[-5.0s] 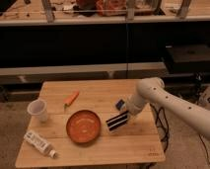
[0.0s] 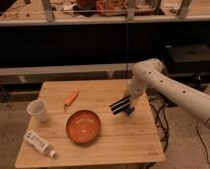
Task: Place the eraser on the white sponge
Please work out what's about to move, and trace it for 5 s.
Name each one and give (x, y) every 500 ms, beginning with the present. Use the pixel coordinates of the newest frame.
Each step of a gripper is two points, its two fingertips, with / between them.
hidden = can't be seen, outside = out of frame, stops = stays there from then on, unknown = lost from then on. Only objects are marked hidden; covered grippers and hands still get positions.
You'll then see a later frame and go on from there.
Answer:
black eraser with white stripes: (121, 105) (121, 104) (120, 103) (120, 102) (120, 101) (120, 100) (120, 99) (120, 99) (119, 98) (119, 97) (119, 96)
robot's right gripper: (127, 101)/(125, 99) (128, 100)/(127, 97) (128, 99)/(127, 97) (128, 99)/(126, 96) (127, 98)/(126, 96) (126, 97)/(125, 95) (126, 97)/(125, 94) (127, 96)/(125, 93) (126, 95)/(125, 93) (126, 94)/(125, 92) (125, 93)/(124, 91)

